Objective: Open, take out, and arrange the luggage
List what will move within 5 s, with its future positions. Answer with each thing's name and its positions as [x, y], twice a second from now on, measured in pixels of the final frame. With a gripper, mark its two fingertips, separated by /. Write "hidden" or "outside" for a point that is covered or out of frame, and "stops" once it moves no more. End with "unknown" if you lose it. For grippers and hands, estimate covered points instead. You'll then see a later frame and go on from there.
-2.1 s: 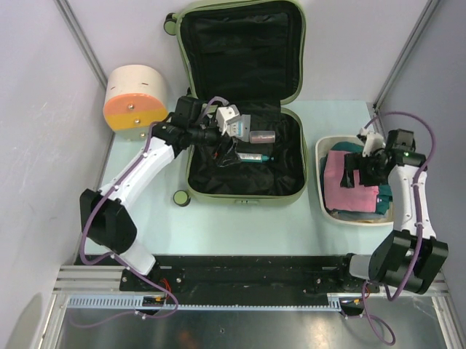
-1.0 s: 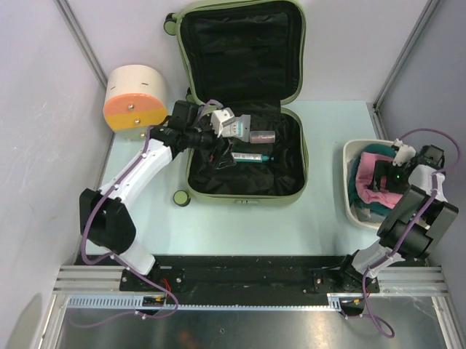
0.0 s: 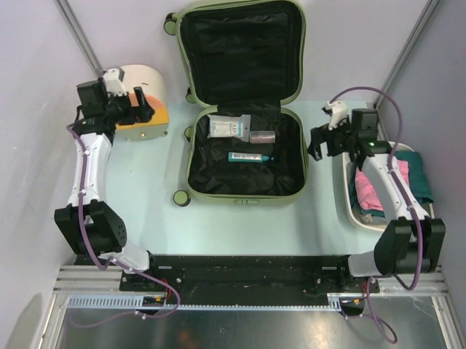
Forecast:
orange drawer: [136, 99] [136, 99] [136, 99] [136, 99] [137, 102] [137, 108] [137, 112] [138, 116] stops
white plastic packet: [229, 127] [229, 127] [229, 127] [229, 127] [229, 127] [229, 127] [229, 127] [229, 127] [229, 127] [228, 127] [226, 138]
robot's left gripper: [129, 113]/[152, 110] [118, 118]/[133, 111] [122, 110]/[133, 105] [126, 108]/[135, 104] [132, 108]/[135, 106] [134, 123]/[137, 121] [132, 134]/[143, 128] [120, 128]/[141, 120] [124, 137]/[145, 130] [129, 133]/[149, 130] [167, 128]/[186, 141]
robot's right gripper: [309, 150]/[329, 141] [292, 143]/[312, 135] [295, 142]/[316, 135] [262, 139]/[279, 127] [262, 137]/[280, 126] [258, 131]/[275, 122] [248, 128]/[264, 120] [240, 128]/[255, 121] [239, 131]/[254, 124] [239, 128]/[239, 128] [234, 116]/[234, 116]

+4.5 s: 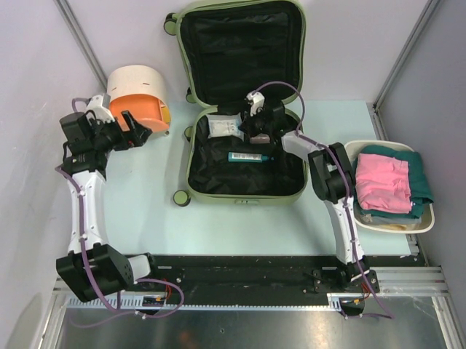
white plastic packet: [228, 127] [226, 139] [223, 152] [221, 165] [216, 157] [193, 138] [154, 111] [142, 107] [140, 109] stops
robot's left gripper: [129, 133]/[150, 130] [169, 127]/[188, 142] [202, 135]/[213, 160] [214, 152]/[222, 166] [219, 158]/[219, 158] [178, 125]/[178, 125] [140, 102]/[140, 102] [131, 101]/[131, 101] [129, 108]/[129, 108] [127, 102]/[129, 106] [120, 93]/[128, 103]
robot's right gripper: [239, 128]/[239, 128] [235, 115]/[235, 115] [237, 139]/[237, 139] [232, 145]/[232, 145] [231, 143]/[231, 143] [238, 136]/[249, 109] [242, 132]/[256, 107] stops

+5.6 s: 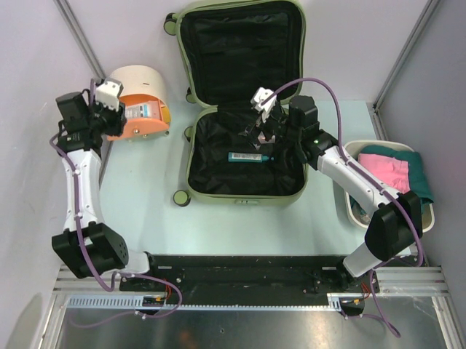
orange drawer: [138, 116] [138, 115] [137, 103] [137, 98] stops
robot's left gripper: [115, 116]/[125, 119] [132, 131]/[134, 131] [126, 106]/[129, 106] [126, 106]/[134, 105] [123, 114]/[145, 113] [145, 135]/[151, 130] [136, 126]/[141, 120] [135, 121]/[140, 116] [136, 120]/[140, 115] [137, 119]/[141, 114] [139, 118]/[141, 116]
robot's right gripper: [240, 133]/[254, 110] [243, 131]/[259, 111] [246, 129]/[262, 110] [247, 132]/[264, 112] [257, 124]/[275, 109] [263, 125]/[281, 111] [267, 127]/[284, 114] stops

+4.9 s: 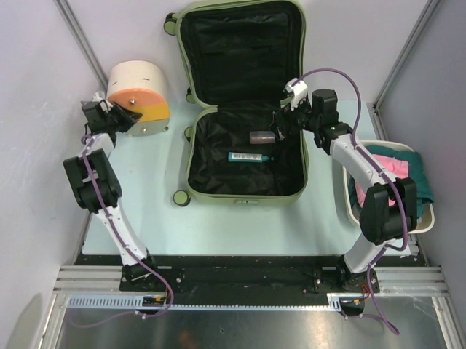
yellow drawer: [138, 112] [139, 119] [139, 124] stops
translucent pink bottle: [262, 137] [262, 137] [262, 137] [262, 137] [262, 136] [250, 118] [227, 108] [213, 111] [207, 113] [184, 110] hidden
robot's left gripper: [139, 117]/[141, 115] [141, 132]/[143, 129] [137, 141]/[145, 129] [132, 137]/[147, 130] [146, 140]/[163, 140] [166, 125]/[184, 132] [195, 114]/[208, 115] [202, 114]/[212, 112] [205, 110]/[212, 109] [180, 103]/[189, 104] [144, 103]/[155, 111]
robot's right gripper: [270, 127]/[288, 114] [266, 129]/[284, 117] [258, 130]/[273, 117] [255, 140]/[264, 123] [264, 142]/[268, 130] [254, 132]/[259, 123] [223, 115]/[228, 108] [212, 119]/[216, 113] [206, 122]/[210, 116] [213, 123]/[222, 114] [236, 120]/[247, 110]

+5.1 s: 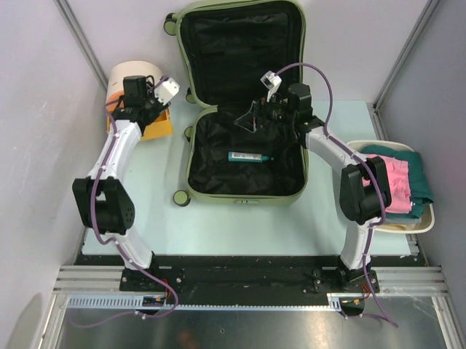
yellow drawer: [139, 124] [139, 124] [139, 124] [139, 124] [139, 124] [139, 124] [139, 124] [139, 122] [139, 115] stops
translucent pink bottle: hidden [157, 113] [122, 120] [122, 121] [124, 121] [148, 119] [149, 119] [149, 117] hidden hidden hidden
robot's left gripper: [141, 102]/[151, 111] [134, 98]/[148, 116] [108, 99]/[126, 106] [97, 119]/[104, 118] [99, 118]/[112, 117] [111, 113]/[134, 115] [124, 120]/[134, 120] [138, 132]/[142, 130] [137, 115]/[144, 112] [135, 113]/[147, 110] [121, 109]/[145, 110]
robot's right gripper: [236, 122]/[247, 112] [239, 121]/[250, 112] [239, 121]/[250, 112] [238, 122]/[249, 112] [239, 122]/[250, 112] [241, 122]/[252, 113] [242, 123]/[253, 114] [244, 125]/[257, 117] [255, 120]/[268, 113] [257, 121]/[271, 113] [272, 116]/[289, 105]

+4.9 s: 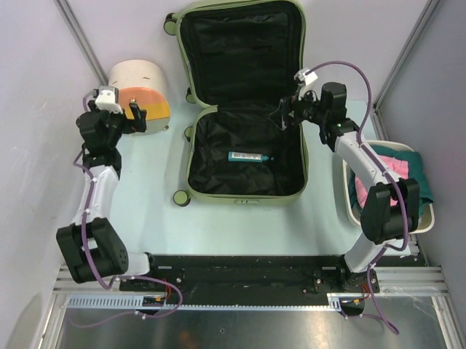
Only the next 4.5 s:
grey-green drawer: [143, 126] [143, 126] [143, 126] [143, 126] [142, 126] [142, 125] [144, 133] stops
robot's left gripper: [119, 109]/[145, 111] [143, 136]/[155, 130] [139, 140]/[145, 136] [138, 127]/[143, 124] [142, 130]/[146, 126] [144, 128]/[146, 127] [145, 146]/[147, 144] [140, 152]/[150, 142] [142, 136]/[156, 136] [153, 141]/[167, 144]
robot's right gripper: [269, 116]/[287, 104] [273, 120]/[288, 112] [273, 126]/[288, 118] [275, 124]/[292, 116] [273, 128]/[289, 119] [273, 129]/[289, 119] [272, 128]/[287, 118] [265, 132]/[278, 119] [250, 150]/[255, 135] [251, 165]/[252, 156]

